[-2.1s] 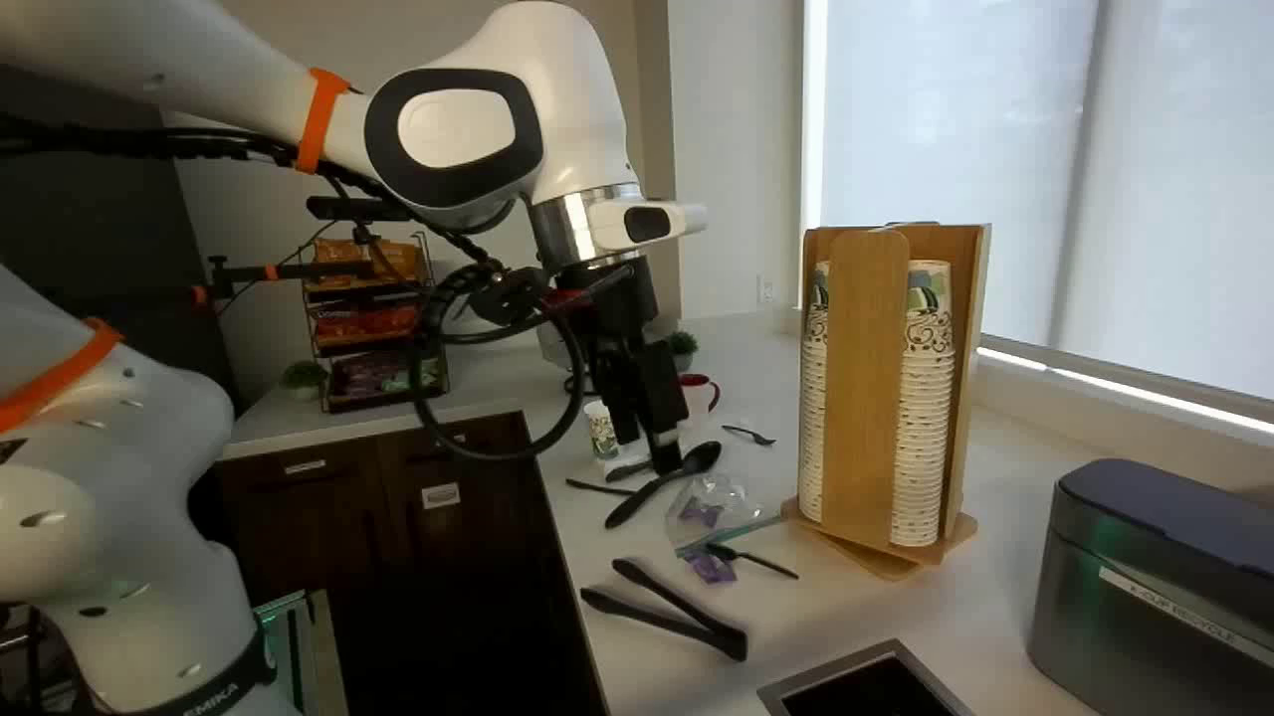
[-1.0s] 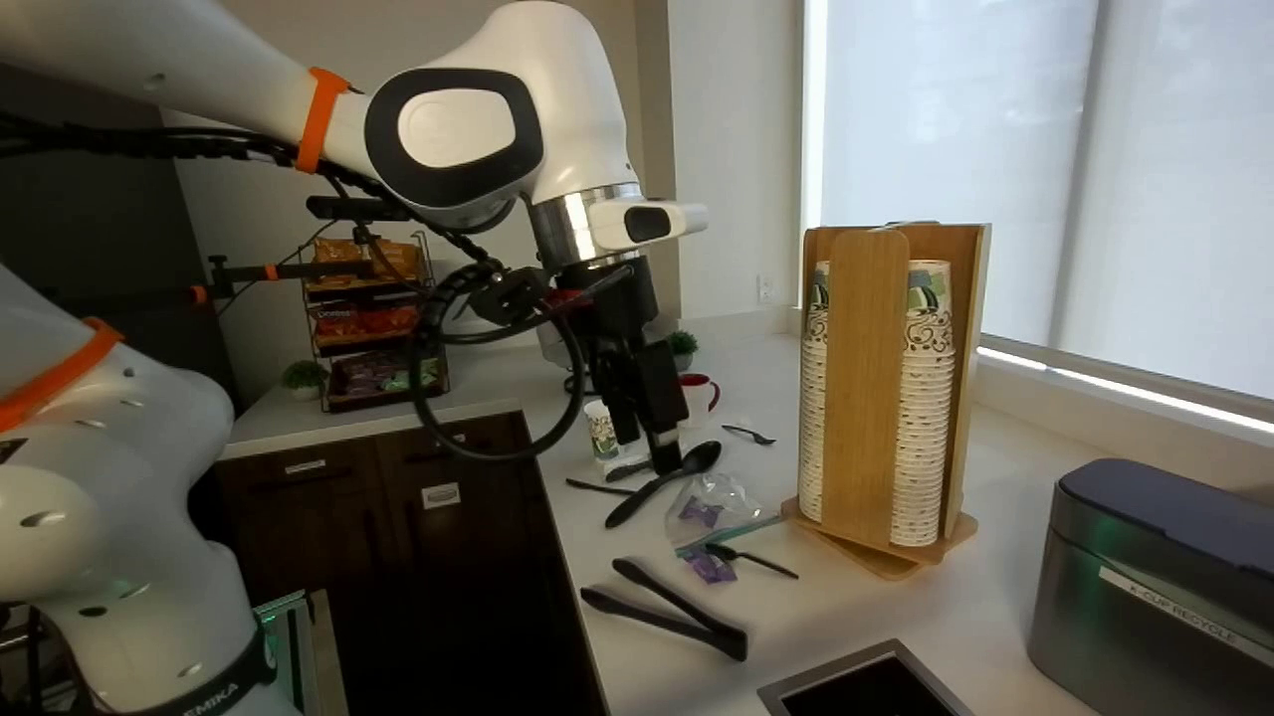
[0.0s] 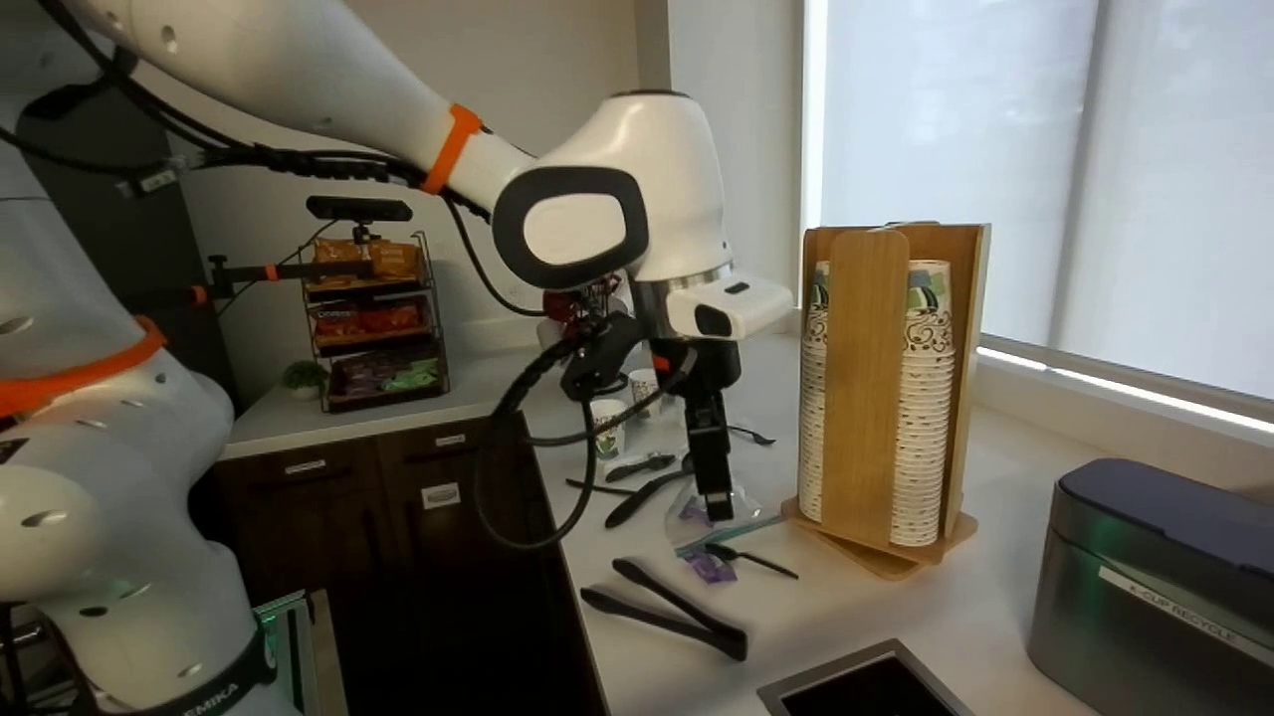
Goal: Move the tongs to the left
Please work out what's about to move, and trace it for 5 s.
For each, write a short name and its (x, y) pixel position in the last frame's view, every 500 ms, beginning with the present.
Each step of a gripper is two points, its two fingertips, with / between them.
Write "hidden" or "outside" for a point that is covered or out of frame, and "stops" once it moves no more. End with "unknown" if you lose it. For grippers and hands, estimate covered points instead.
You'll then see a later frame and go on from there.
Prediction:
black tongs: (671, 613) (671, 613) (671, 613) (671, 613) (671, 613) (669, 613) (659, 581) (636, 458) (653, 389) (666, 377) (666, 388)
gripper: (722, 520)/(716, 468) (709, 566)/(727, 514) (706, 581)/(728, 530) (690, 647)/(718, 596) (705, 680)/(732, 637) (725, 661)/(734, 646) (714, 624)/(723, 611) (681, 507)/(691, 494) (696, 435)/(706, 424) (716, 413)/(725, 405) (707, 414)/(715, 407)

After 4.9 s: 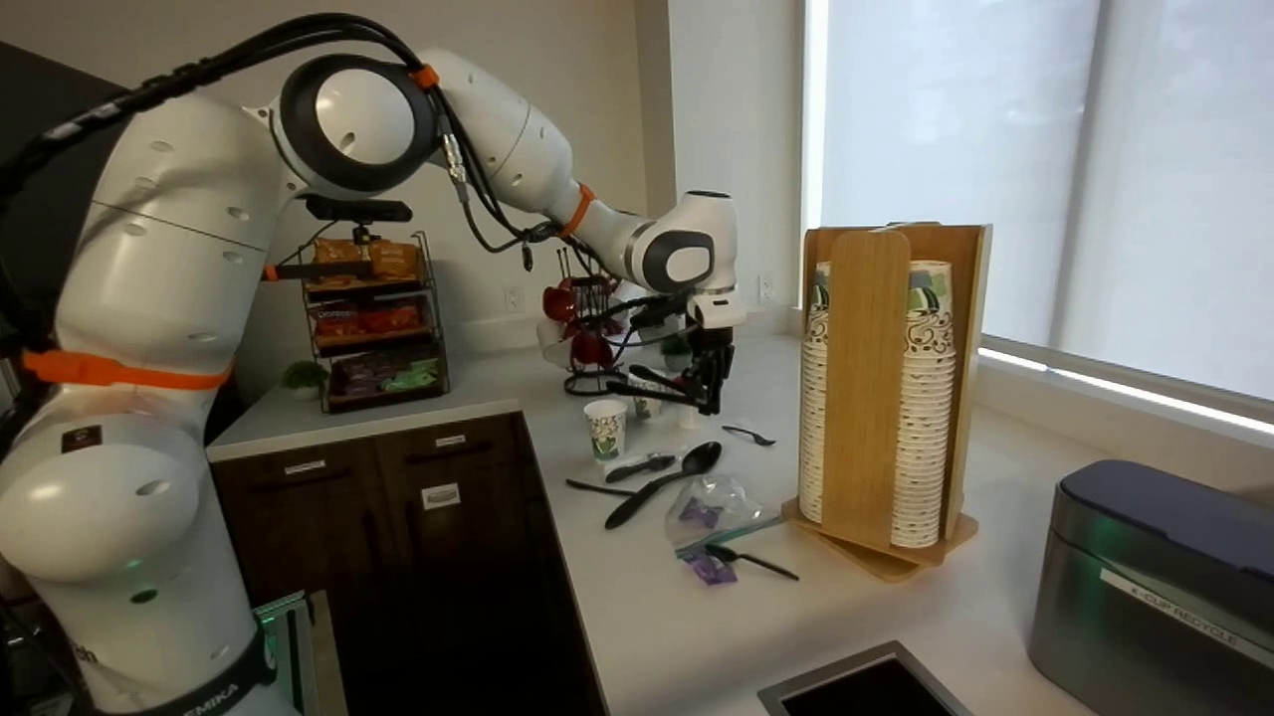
black tongs: (665, 388) (669, 388) (672, 388) (690, 390) (713, 395) (726, 397) (745, 405) (753, 412) (757, 423) (761, 434) (764, 443)
gripper: (706, 414)/(714, 407) (713, 416)/(721, 409) (714, 416)/(721, 409) (736, 415)/(744, 408) (751, 424)/(761, 417) (756, 423)/(766, 417) (776, 429)/(787, 422) (782, 434)/(793, 427) (780, 451)/(790, 445) (780, 463)/(790, 457) (785, 468)/(797, 462)

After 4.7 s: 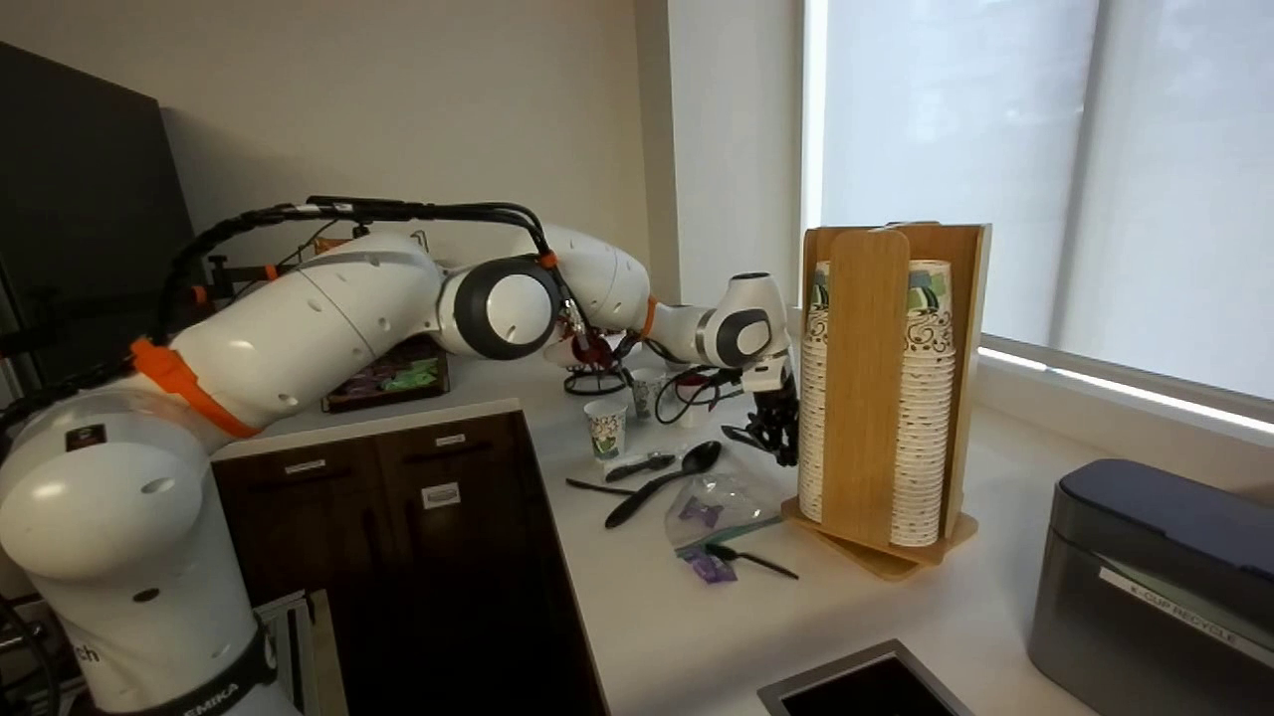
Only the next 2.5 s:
gripper: (784, 464)/(795, 458) (784, 472)/(797, 466) (773, 470)/(806, 455) (750, 427)/(776, 405) (726, 381)/(739, 356) (691, 383)/(691, 357)

